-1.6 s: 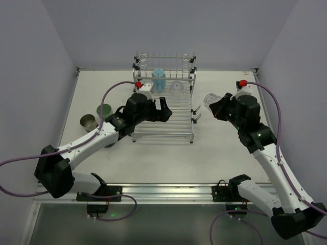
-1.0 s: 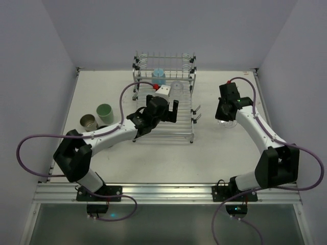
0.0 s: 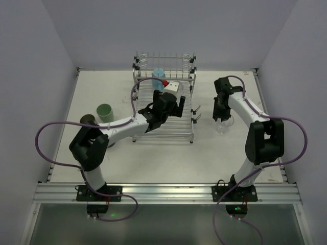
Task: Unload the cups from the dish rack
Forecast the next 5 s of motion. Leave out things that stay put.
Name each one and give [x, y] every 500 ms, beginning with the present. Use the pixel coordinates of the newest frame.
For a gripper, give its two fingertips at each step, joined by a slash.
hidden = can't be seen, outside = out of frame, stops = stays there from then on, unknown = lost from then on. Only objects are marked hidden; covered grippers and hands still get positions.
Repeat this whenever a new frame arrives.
robot's left gripper: [162, 102]/[180, 106] [167, 99]/[183, 104] [173, 94]/[189, 99] [164, 92]/[180, 95] [167, 90]/[183, 93] [170, 87]/[185, 89] [171, 88]/[183, 89] [168, 92]/[180, 93] [165, 97]/[177, 99] [162, 101]/[174, 102] [163, 98]/[175, 99]
robot's right gripper: [217, 120]/[222, 121] [214, 116]/[225, 118] [217, 109]/[229, 110] [216, 109]/[228, 110] [216, 109]/[228, 110] [215, 109]/[227, 110] [215, 109]/[227, 110] [215, 109]/[226, 110] [213, 110]/[225, 111] [212, 110]/[224, 111] [211, 112]/[223, 113]

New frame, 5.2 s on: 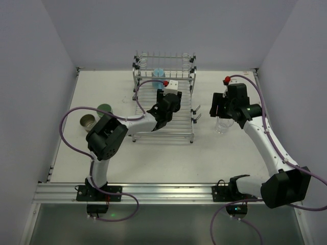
clear plastic cup: hidden hidden hidden hidden [167, 108] hidden hidden hidden [163, 116] stops
robot's left gripper: [163, 97]/[175, 99] [162, 97]/[174, 98] [160, 100]/[173, 101] [160, 101]/[173, 102] [158, 111]/[170, 112] [156, 116]/[169, 117] [158, 116]/[170, 118] [157, 115]/[172, 117] [153, 106]/[169, 109] [155, 107]/[171, 111] [157, 107]/[169, 110]
robot's right gripper: [211, 112]/[223, 113] [210, 112]/[222, 113] [208, 113]/[220, 114] [194, 111]/[203, 111] [190, 106]/[199, 106] [196, 104]/[205, 103] [199, 108]/[209, 107] [199, 111]/[209, 110] stops

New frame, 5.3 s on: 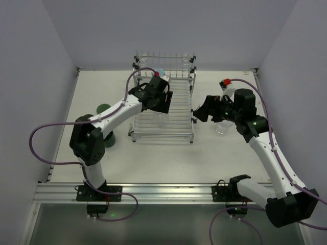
clear plastic cup: [161, 116] [160, 99] [168, 110] [168, 110] [170, 108] [185, 99] [211, 109] [226, 118] [226, 119] stops
robot's left gripper: [155, 107]/[167, 110] [150, 94]/[160, 94] [159, 105]/[164, 103] [161, 104]/[165, 102] [161, 106]/[164, 104] [147, 98]/[158, 97] [140, 105]/[153, 103] [139, 106]/[153, 105] [140, 108]/[153, 107] [137, 110]/[152, 108] [144, 105]/[160, 105]
robot's right gripper: [194, 113]/[207, 112] [183, 115]/[189, 114] [181, 110]/[181, 109] [176, 112]/[174, 113] [170, 112]/[170, 112] [181, 102]/[181, 102] [210, 112]/[211, 112] [221, 117]/[222, 117] [221, 118]/[222, 118] [218, 118]/[222, 118] [216, 112]/[226, 113]

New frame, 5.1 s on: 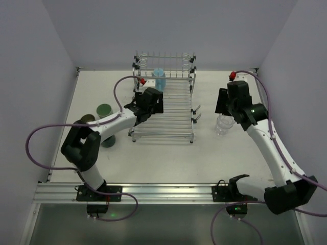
robot's left gripper: [144, 106]/[159, 106] [149, 97]/[164, 97] [152, 92]/[166, 93] [148, 87]/[161, 87] [152, 85]/[160, 85] [152, 84]/[162, 84] [152, 85]/[163, 85] [150, 86]/[162, 87] [153, 87]/[158, 87] [154, 88]/[154, 88] [151, 91]/[152, 91]

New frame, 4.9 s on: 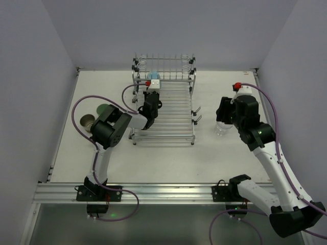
light blue mug: [154, 82] [154, 83] [157, 81] [156, 87] [155, 91] [156, 97] [157, 105] [157, 107] [159, 109] [160, 110] [162, 110]
robot's left gripper: [151, 91]/[152, 91] [151, 91]/[152, 91] [154, 90]/[155, 90] [153, 96]/[154, 96] [151, 99]/[151, 99] [153, 106]/[153, 106] [151, 114]/[152, 114] [152, 116]/[153, 116] [153, 119]/[154, 119] [154, 119]/[154, 119] [157, 122]/[158, 121]
robot's right gripper: [218, 111]/[228, 112] [216, 112]/[227, 112] [215, 112]/[226, 113] [215, 112]/[225, 113] [214, 112]/[225, 113] [213, 113]/[223, 113] [209, 114]/[220, 114] [202, 116]/[212, 115] [188, 115]/[195, 115] [180, 119]/[185, 119] [179, 119]/[179, 118]

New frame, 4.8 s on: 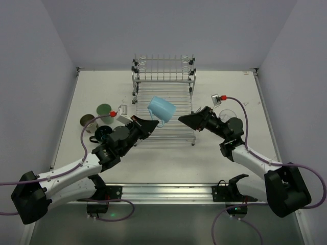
light blue mug: [161, 110] [162, 110] [163, 109] [164, 109] [162, 110] [167, 109] [206, 107] [240, 108] [252, 118] [250, 126] [248, 129]
robot's left gripper: [157, 121]/[157, 121] [158, 120]/[159, 120] [159, 121]/[159, 121] [161, 121]/[161, 121] [162, 123]/[163, 122] [160, 121]/[169, 117] [154, 121]/[168, 119] [153, 123]/[168, 122] [154, 124]/[169, 123] stops
robot's right gripper: [179, 118]/[180, 117] [176, 120]/[176, 119] [172, 118]/[171, 116] [166, 114]/[166, 112] [163, 111]/[164, 111] [167, 111]/[168, 111] [198, 102]/[199, 102] [236, 103]/[238, 104] [251, 114]/[252, 114] [244, 123]/[245, 124] [241, 123]/[243, 124]

